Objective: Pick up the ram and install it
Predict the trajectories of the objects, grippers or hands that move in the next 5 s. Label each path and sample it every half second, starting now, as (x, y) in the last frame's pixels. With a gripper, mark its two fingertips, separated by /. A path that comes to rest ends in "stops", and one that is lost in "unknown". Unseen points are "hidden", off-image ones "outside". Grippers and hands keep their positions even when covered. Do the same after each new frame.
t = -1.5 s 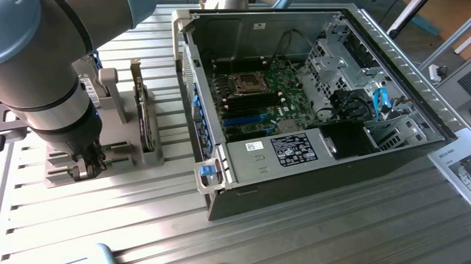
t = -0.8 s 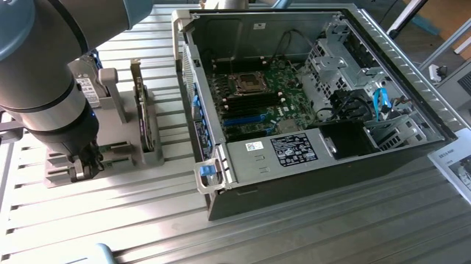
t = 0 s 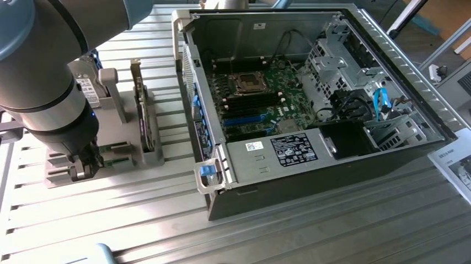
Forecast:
green RAM stick: (89, 168) (89, 168) (88, 167) (88, 167) (88, 166) (87, 165) (85, 163) (82, 160) (79, 156) (74, 151) (69, 146)
gripper: (81, 183)/(81, 184) (81, 183)/(81, 184) (81, 183)/(81, 184) (81, 182)/(80, 183) (79, 181)/(79, 182) (79, 180)/(78, 181) (77, 178)/(77, 179) (74, 174)/(74, 175) (70, 168)/(70, 169) (65, 162)/(65, 163) (61, 156)/(61, 157)

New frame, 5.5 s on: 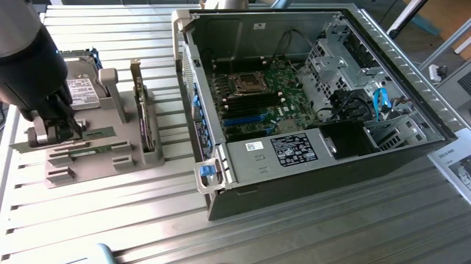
green RAM stick: (63, 140) (58, 134) (54, 127) (49, 121) (44, 116) (40, 111) (39, 109) (42, 108) (46, 107) (58, 106) (70, 104)
gripper: (56, 149)/(55, 150) (50, 142)/(50, 143) (44, 133)/(44, 134) (39, 127)/(39, 128) (35, 121)/(34, 122) (31, 116)/(31, 117) (28, 112)/(28, 113) (28, 112)/(28, 113) (35, 112)/(34, 113) (45, 113)/(45, 114) (56, 113)/(56, 114)

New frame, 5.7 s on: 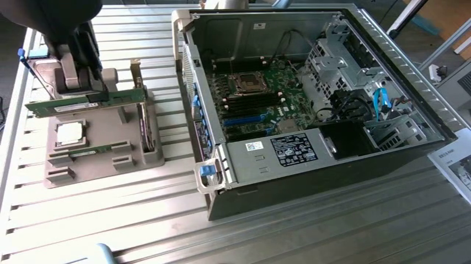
green RAM stick: (86, 103) (100, 101) (114, 100) (127, 98) (142, 96) (157, 95) (173, 93) (188, 92) (205, 90) (227, 88) (250, 85)
gripper: (69, 113)/(68, 114) (78, 114)/(78, 115) (93, 114)/(92, 115) (103, 114)/(103, 115) (117, 115)/(116, 116) (133, 115)/(132, 116) (144, 115)/(144, 117) (159, 116)/(159, 117) (176, 116)/(176, 117) (197, 117)/(197, 118) (219, 118)/(219, 119)

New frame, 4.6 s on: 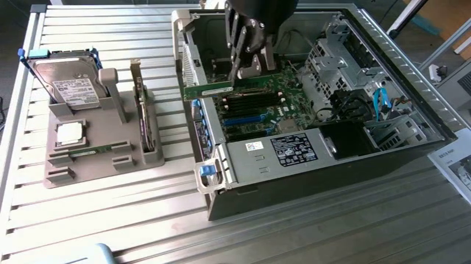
green RAM stick: (232, 87) (254, 85) (273, 83) (290, 81) (305, 79) (321, 78) (330, 76) (330, 76) (330, 76) (329, 77) (325, 80)
gripper: (200, 117)/(200, 118) (224, 118)/(224, 119) (244, 118)/(244, 119) (267, 119)/(268, 120) (285, 119)/(285, 120) (310, 120)/(310, 121) (326, 120)/(326, 122) (326, 121)/(326, 122) (326, 121)/(326, 122) (326, 121)/(326, 122) (322, 124)/(322, 125)

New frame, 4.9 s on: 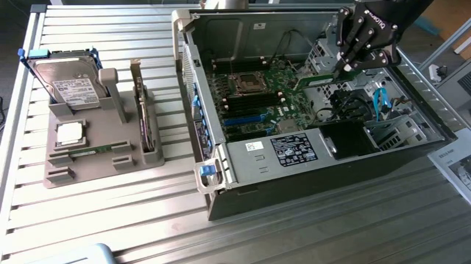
green RAM stick: (326, 79) (321, 83) (316, 86) (311, 88) (306, 90) (300, 93) (294, 94) (287, 94) (279, 93) (272, 93) (266, 94)
gripper: (323, 123)/(323, 124) (319, 127)/(319, 128) (315, 131)/(316, 132) (311, 134)/(311, 135) (303, 136)/(304, 137) (297, 138)/(298, 139) (291, 140)/(291, 141) (281, 141)/(282, 142) (276, 141)/(276, 142) (271, 138)/(272, 138) (266, 137)/(266, 138)

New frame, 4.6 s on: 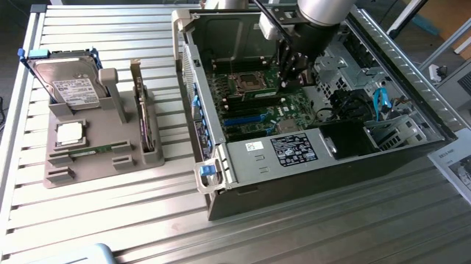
green RAM stick: (270, 93) (265, 94) (261, 95) (258, 97) (256, 99) stops
gripper: (271, 137)/(271, 138) (266, 137)/(266, 138) (263, 138)/(264, 139) (261, 140)/(261, 141) (259, 143)/(260, 144) stops

